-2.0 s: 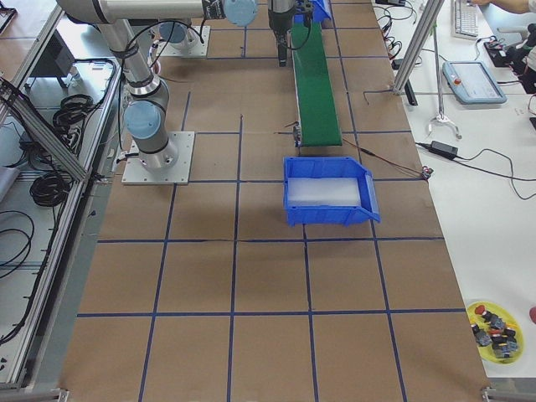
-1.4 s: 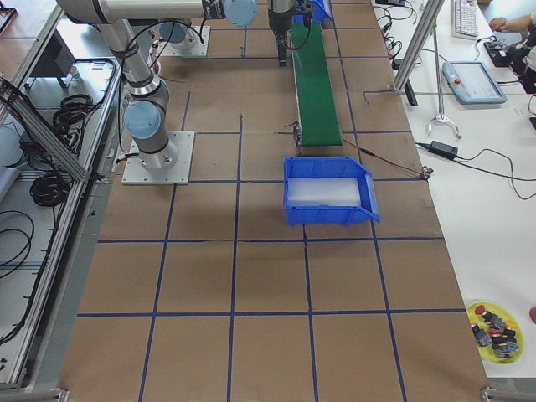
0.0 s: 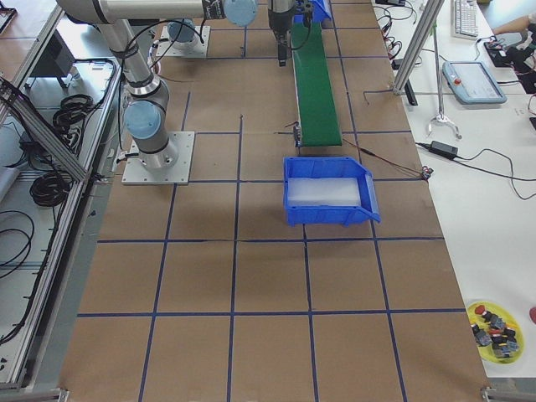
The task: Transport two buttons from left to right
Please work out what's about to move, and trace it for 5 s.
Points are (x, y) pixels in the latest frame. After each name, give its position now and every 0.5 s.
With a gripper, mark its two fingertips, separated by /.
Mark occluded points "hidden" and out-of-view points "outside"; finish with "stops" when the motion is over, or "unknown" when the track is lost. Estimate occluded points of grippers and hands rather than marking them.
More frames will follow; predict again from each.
robot's left gripper: outside outside outside outside (283, 1)/(284, 9) (282, 6)/(283, 15) (282, 7)/(283, 15) (283, 9)/(284, 13) outside outside outside

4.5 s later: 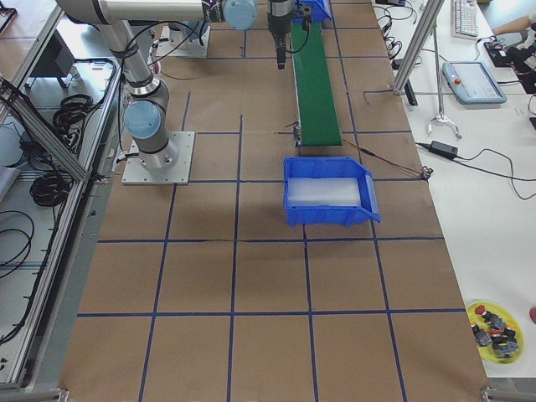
yellow-capped push button: hidden hidden hidden hidden hidden (310, 33) (310, 36) (311, 38) (311, 42) (311, 46) (312, 49)
robot's left gripper: outside outside outside (308, 21)/(308, 26) (307, 31)/(307, 35) (312, 21)/(311, 30) outside/(314, 7) outside outside outside outside

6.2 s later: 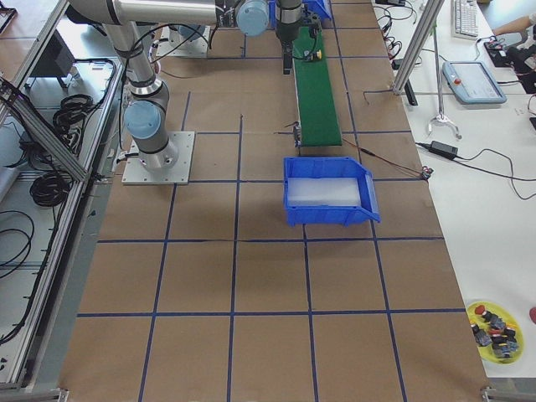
yellow-capped push button: (313, 56) (314, 59) (314, 61) (315, 64) (315, 68) (316, 72) (317, 76) (317, 79) (318, 82) (318, 85) (319, 90)
robot's left gripper: (305, 5)/(306, 14) (305, 8)/(305, 13) (306, 1)/(306, 5) outside outside outside (315, 1)/(315, 5) (311, 12)/(312, 17) (310, 23)/(310, 27) (307, 26)/(308, 31) (309, 21)/(310, 28)
robot's right gripper: (285, 56)/(286, 73) (293, 57)/(294, 75) (298, 61)/(299, 78) (306, 67)/(307, 84) (313, 67)/(315, 85) (317, 71)/(319, 89) (319, 74)/(321, 92) (320, 77)/(321, 95) stops

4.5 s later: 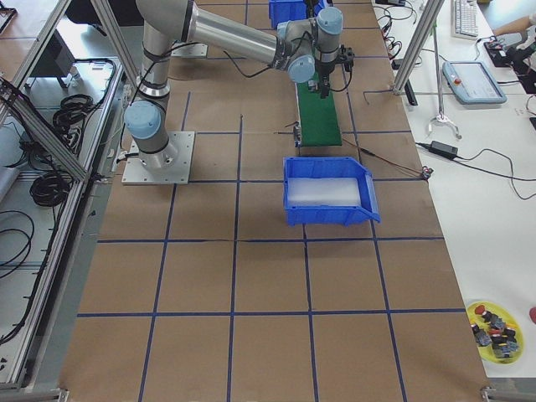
yellow-capped push button: (318, 85) (319, 90) (320, 94) (320, 98) (320, 101) (321, 104) (324, 107) (326, 109) (328, 128) (329, 156) (322, 169)
red-capped push button: hidden hidden hidden (307, 33) hidden hidden hidden hidden hidden (308, 52) (309, 55)
robot's left gripper: (307, 26)/(308, 31) (309, 21)/(310, 28) outside/(311, 9) outside outside stops
robot's right gripper: (321, 78)/(323, 96) (319, 78)/(320, 96) (319, 85)/(321, 104) (320, 89)/(321, 107) (320, 93)/(321, 110) (320, 96)/(321, 113) (319, 104)/(320, 116) (323, 108)/(324, 115) (330, 122)/(332, 129) (325, 156)/(328, 165) (315, 176)/(317, 185)

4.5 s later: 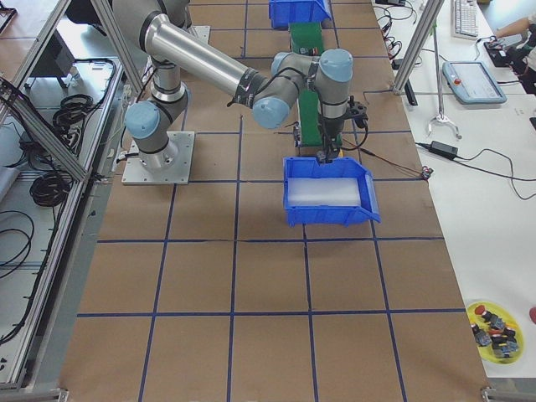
yellow-capped push button: (329, 156) (322, 169) (315, 181) (310, 192) stops
red-capped push button: (308, 52) (309, 55) (309, 58) (310, 62) (310, 65) (311, 68) hidden hidden hidden hidden (313, 85)
robot's right gripper: (325, 157)/(328, 165) (315, 176)/(317, 185) (310, 186)/(312, 195) (308, 189)/(309, 198) (308, 189)/(309, 200) (312, 183)/(314, 201) (324, 161)/(327, 182) (335, 126)/(341, 146) (330, 84)/(334, 101) (321, 72)/(324, 87) (319, 75)/(322, 91)

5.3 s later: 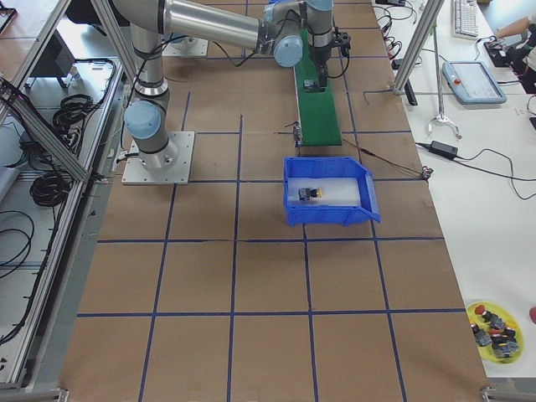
red-capped push button: (313, 85) (314, 89) (315, 93) (315, 97) (316, 101) (316, 105) (318, 110) (323, 114) (333, 143) (340, 166) (344, 184)
robot's right gripper: (318, 79)/(320, 96) (317, 86)/(319, 103) (319, 88)/(320, 105) (320, 89)/(320, 106) (319, 91)/(319, 108) (317, 98)/(317, 114) (318, 106)/(318, 113) (323, 111)/(323, 119) (335, 141)/(337, 151) (348, 172)/(351, 183) (344, 182)/(346, 192)

